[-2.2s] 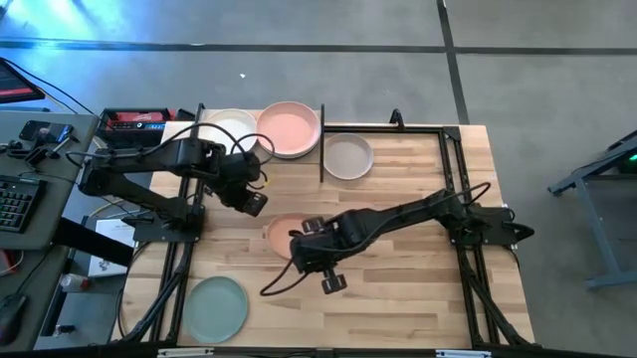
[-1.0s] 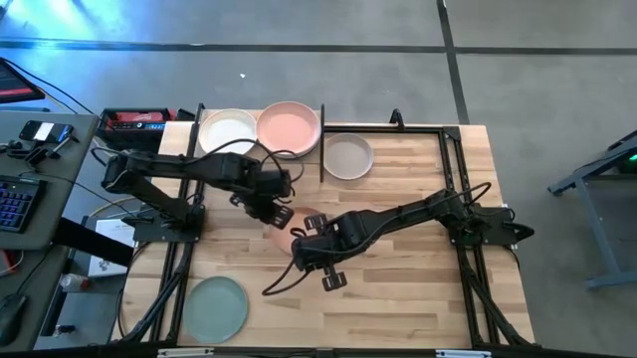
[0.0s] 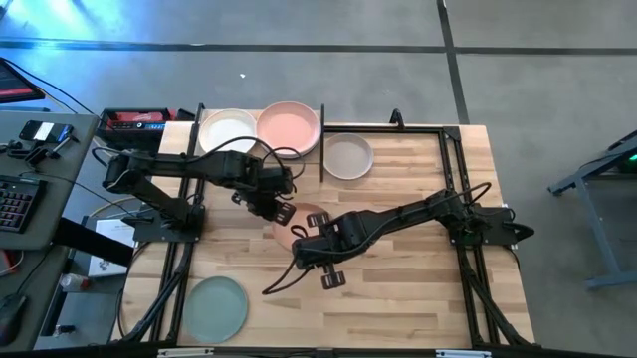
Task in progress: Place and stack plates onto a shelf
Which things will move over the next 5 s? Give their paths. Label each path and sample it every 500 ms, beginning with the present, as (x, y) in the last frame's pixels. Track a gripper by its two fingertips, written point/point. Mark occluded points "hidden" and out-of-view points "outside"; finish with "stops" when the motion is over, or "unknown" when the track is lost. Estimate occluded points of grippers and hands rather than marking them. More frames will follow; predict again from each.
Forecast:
terracotta pink plate: (302, 228) (303, 225) (305, 221) (305, 218) (304, 216) (305, 216) (297, 225) (291, 229) (286, 227) (283, 212) (273, 184)
robot's left gripper: (273, 217)/(275, 218) (273, 216)/(275, 217) (273, 213)/(275, 215) (272, 213)/(275, 214) (271, 213)/(273, 214) (272, 213)/(272, 213) (271, 213)/(271, 213) (270, 210)/(270, 210) (266, 205)/(266, 205) (262, 192)/(262, 192) (247, 168)/(247, 168)
robot's right gripper: (315, 253)/(315, 253) (315, 250)/(315, 250) (311, 247)/(311, 247) (309, 242)/(309, 242) (307, 240)/(307, 240) (306, 243)/(306, 243) (309, 251)/(307, 241) (321, 255)/(321, 243) (330, 252)/(332, 240) (332, 238)/(332, 226) (331, 214)/(331, 203)

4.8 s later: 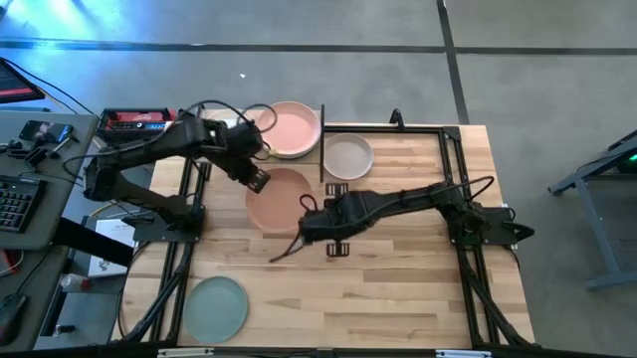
terracotta pink plate: (280, 200) (264, 160) (237, 135) (223, 123) (224, 125) (226, 127) (227, 129) stops
robot's left gripper: (255, 180)/(255, 180) (233, 151)/(233, 151) (206, 136)/(206, 136) (189, 129)/(189, 129) (187, 128)/(187, 128) (194, 130)/(194, 130) (196, 132)/(196, 132) (195, 132)/(197, 132) (203, 139)/(206, 139) (220, 152)/(223, 152) (234, 178)/(236, 179)
robot's right gripper: (330, 223)/(330, 212) (338, 195)/(338, 184) (372, 173)/(374, 163) (375, 172)/(376, 161) (372, 171)/(373, 160) (371, 171)/(373, 160) (371, 171)/(373, 160) (371, 171)/(373, 160) (369, 170)/(372, 160) (362, 178)/(363, 168) (360, 172)/(360, 163)

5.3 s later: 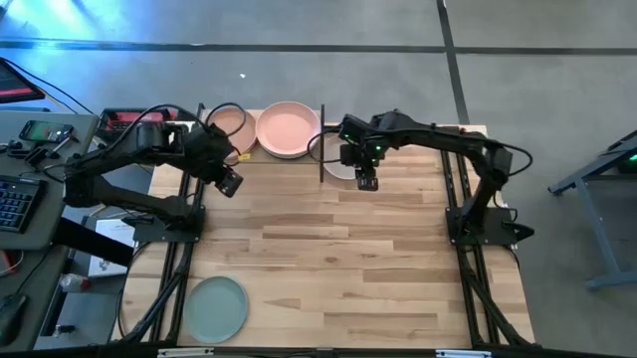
light grey plate: (348, 156) (348, 156) (348, 156) (348, 156) (349, 156) (356, 161) (365, 179) (353, 196) (336, 205) (319, 212) (299, 219)
robot's left gripper: (234, 180)/(236, 182) (235, 182)/(237, 184) (235, 181)/(237, 182) (235, 180)/(237, 182) (235, 180)/(237, 181) (235, 179)/(237, 180) (239, 183)/(241, 184) (229, 186)/(231, 188) (227, 185)/(230, 189) (228, 191)/(234, 194) (235, 197)/(241, 200)
robot's right gripper: (357, 179)/(356, 170) (365, 186)/(364, 178) (353, 185)/(352, 177) (355, 183)/(354, 175) (356, 184)/(356, 178) (360, 187)/(360, 187) (361, 200)/(361, 200) (353, 221)/(353, 221) (334, 227)/(335, 227) (324, 245)/(324, 245) (309, 248)/(309, 248)

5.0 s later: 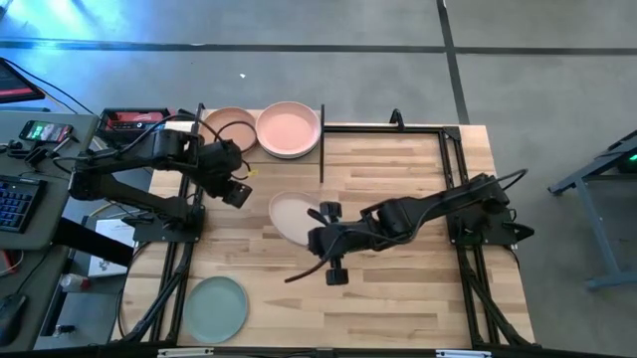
light grey plate: (299, 219) (297, 228) (297, 225) (298, 223) (299, 220) (300, 218) (297, 219) (283, 224) (273, 205) (261, 162) (243, 133)
robot's left gripper: (235, 197)/(241, 200) (238, 198)/(244, 200) (251, 203)/(257, 206) (263, 207)/(269, 210) (266, 208)/(271, 210) (269, 209)/(269, 209) (269, 208)/(269, 209) (258, 207)/(258, 207) (249, 189)/(249, 189) (233, 156)/(233, 156) (213, 137)/(213, 137)
robot's right gripper: (309, 248)/(309, 248) (310, 256)/(310, 256) (307, 252)/(307, 252) (308, 251)/(308, 251) (307, 250)/(307, 250) (306, 248)/(306, 248) (306, 248)/(306, 248) (306, 253)/(306, 241) (316, 232)/(316, 220) (329, 203)/(327, 192) (331, 181)/(329, 170)

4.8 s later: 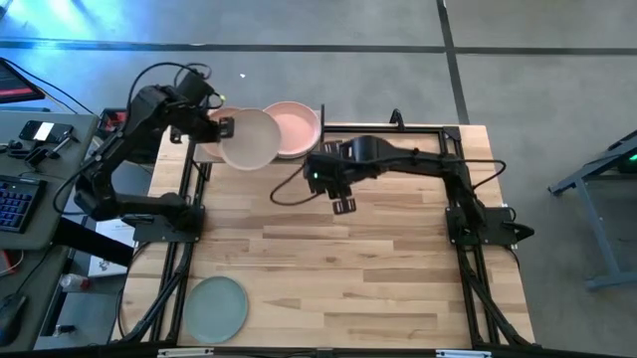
light grey plate: (250, 139) (234, 124) (225, 123) (225, 125) (227, 127) stops
robot's left gripper: (219, 141)/(219, 141) (203, 132)/(203, 132) (191, 132)/(191, 132) (195, 134)/(195, 134) (197, 133)/(197, 133) (194, 136)/(198, 136) (211, 149)/(214, 149) (221, 179)/(223, 181) (212, 208)/(214, 210) (212, 229)/(212, 234) (227, 253)/(226, 259)
robot's right gripper: (330, 188)/(328, 177) (333, 172)/(331, 161) (336, 170)/(333, 159) (336, 170)/(333, 159) (336, 170)/(334, 159) (336, 170)/(334, 159) (335, 174)/(333, 163) (333, 191)/(333, 181) (326, 225)/(328, 214) (323, 247)/(327, 236) (328, 264)/(332, 253)

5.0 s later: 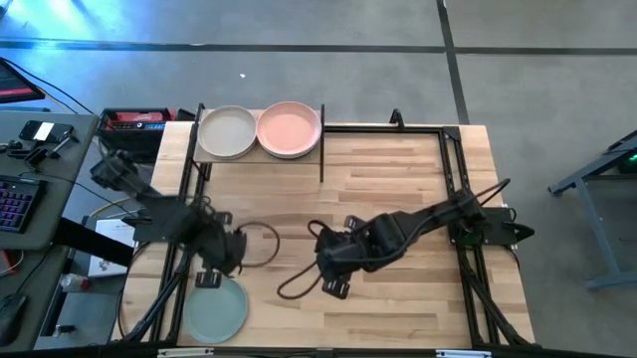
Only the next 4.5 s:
teal plate: (216, 309) (216, 309) (216, 309) (218, 304) (224, 299) (235, 292) (239, 289) (232, 288) (226, 286) (221, 284)
robot's left gripper: (227, 253)/(226, 259) (225, 268)/(223, 274) (222, 269)/(220, 275) (219, 273)/(218, 279) (218, 274)/(217, 279) (215, 275)/(214, 280) (211, 274)/(211, 279) (210, 269)/(211, 274) (207, 270)/(209, 275) (205, 265)/(207, 270)

